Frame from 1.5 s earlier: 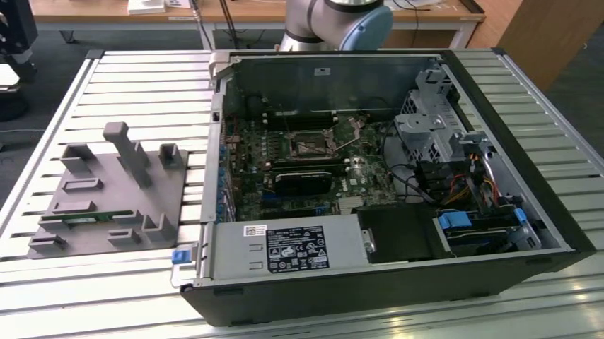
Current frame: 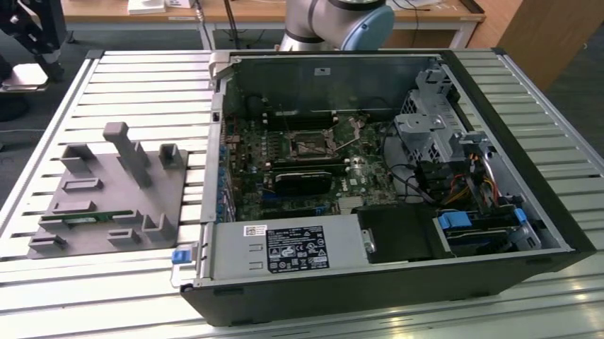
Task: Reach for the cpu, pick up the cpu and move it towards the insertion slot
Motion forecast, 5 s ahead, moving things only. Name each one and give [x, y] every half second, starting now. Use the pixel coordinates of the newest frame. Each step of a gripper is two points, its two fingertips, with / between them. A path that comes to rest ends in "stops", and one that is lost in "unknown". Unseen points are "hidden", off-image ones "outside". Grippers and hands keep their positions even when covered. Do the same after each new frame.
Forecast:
silver square CPU: [25, 77] [35, 77] [45, 77] [55, 76] [65, 76] [76, 76] [86, 76] [97, 75] [108, 75] [120, 75] [132, 75]
gripper: [56, 79]/[14, 80] [66, 79]/[23, 80] [76, 78]/[34, 79] [85, 78]/[43, 79] [93, 78]/[52, 79] [101, 78]/[60, 79] [110, 78]/[69, 79] [121, 78]/[80, 79] [134, 78]/[94, 79] [146, 78]/[106, 79] [157, 77]/[118, 78]

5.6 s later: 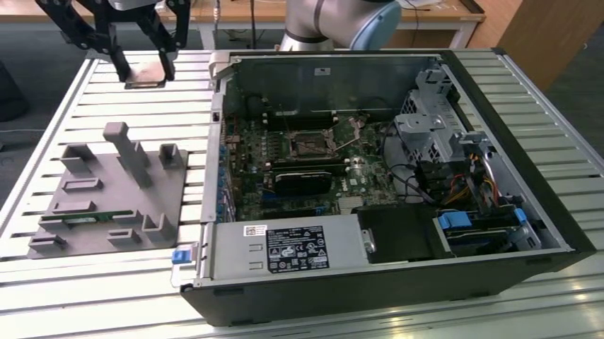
silver square CPU: [145, 74] [158, 73] [170, 72] [183, 71] [195, 70] [207, 69] [219, 68] [230, 67] [242, 66] [252, 65] [262, 64]
gripper: [170, 77]/[131, 78] [180, 76]/[142, 77] [190, 75]/[152, 76] [203, 74]/[166, 74] [216, 72]/[179, 73] [226, 71]/[189, 72] [236, 70]/[200, 71] [247, 70]/[212, 70] [259, 69]/[224, 69] [270, 68]/[236, 69] [280, 67]/[246, 68]

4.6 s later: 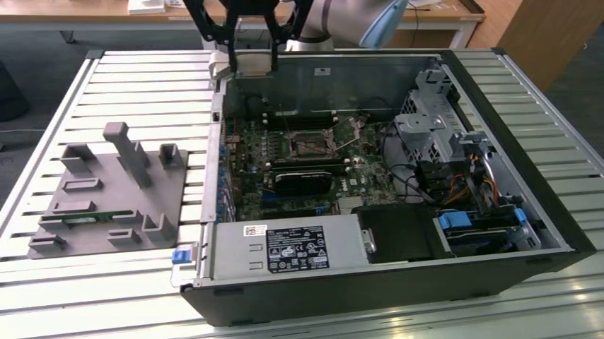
silver square CPU: [254, 65] [264, 64] [272, 62] [277, 59] [282, 59] [288, 58] [293, 58] [301, 60] [308, 61] [315, 62] [321, 63]
gripper: [272, 68]/[238, 68] [282, 67]/[248, 68] [290, 64]/[257, 65] [294, 61]/[261, 62] [297, 60]/[264, 60] [304, 59]/[271, 61] [310, 59]/[278, 62] [314, 57]/[282, 60] [324, 60]/[293, 62] [332, 64]/[302, 66] [335, 65]/[306, 67]

